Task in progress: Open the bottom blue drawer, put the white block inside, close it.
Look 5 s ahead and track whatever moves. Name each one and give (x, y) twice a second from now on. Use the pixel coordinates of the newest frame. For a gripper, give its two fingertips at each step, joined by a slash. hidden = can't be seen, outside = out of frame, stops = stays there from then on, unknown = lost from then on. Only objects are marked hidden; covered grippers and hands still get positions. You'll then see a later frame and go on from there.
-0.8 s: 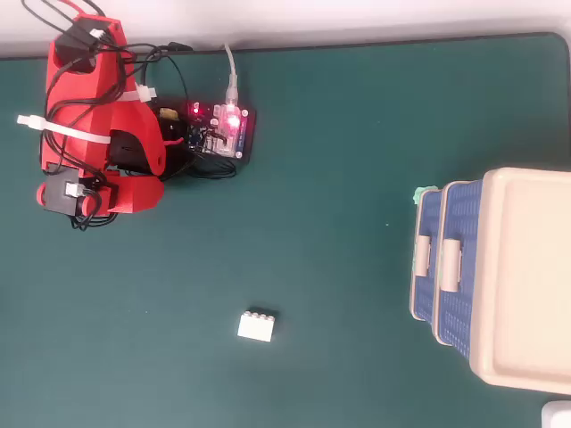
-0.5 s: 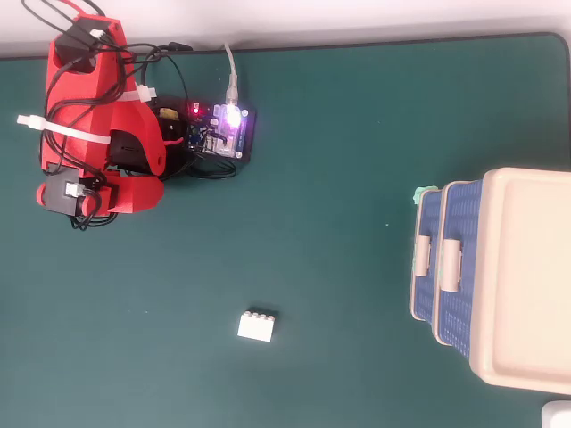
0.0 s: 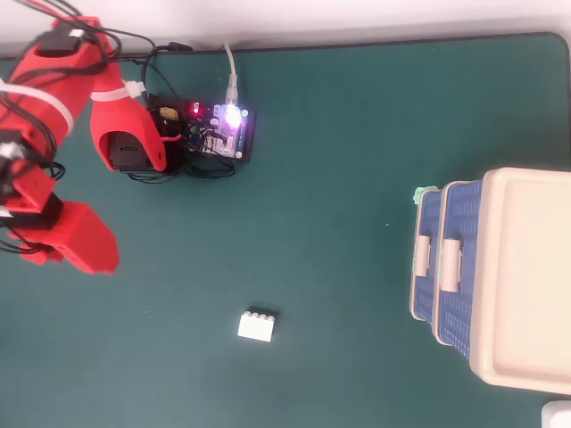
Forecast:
blue drawer: (483, 265) (483, 265) (483, 265) (483, 265) (483, 265) (471, 263) (408, 254) (387, 250) stops
gripper: (150, 258)/(111, 263) (279, 236)/(288, 259) (369, 262)/(372, 276) (405, 255)/(412, 263) (422, 247)/(430, 252) (416, 256)/(419, 257) (316, 245)/(319, 247) (280, 261)/(289, 276) (253, 284)/(225, 294) (274, 314)/(246, 317) (281, 321)/(255, 323)

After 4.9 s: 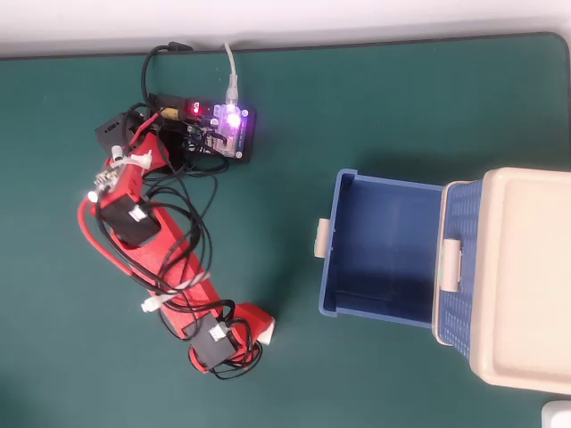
white block: (256, 326) (257, 331) (259, 335) (300, 302) (351, 259) (362, 250) (363, 235) (374, 236) (430, 245) hidden hidden
blue drawer: (387, 250) (387, 250) (387, 250) (387, 250) (387, 250) (387, 250) (387, 250) (399, 252) (458, 262) (483, 265) (483, 265)
gripper: (280, 324)/(254, 325) (283, 321)/(258, 323) (271, 322)/(257, 324) (255, 333)/(240, 345) (340, 235)/(351, 248) (345, 227)/(361, 242) (256, 194)/(278, 218) (264, 216)/(281, 241) (364, 240)/(384, 263) (342, 239)/(362, 265) (152, 252)/(115, 256)

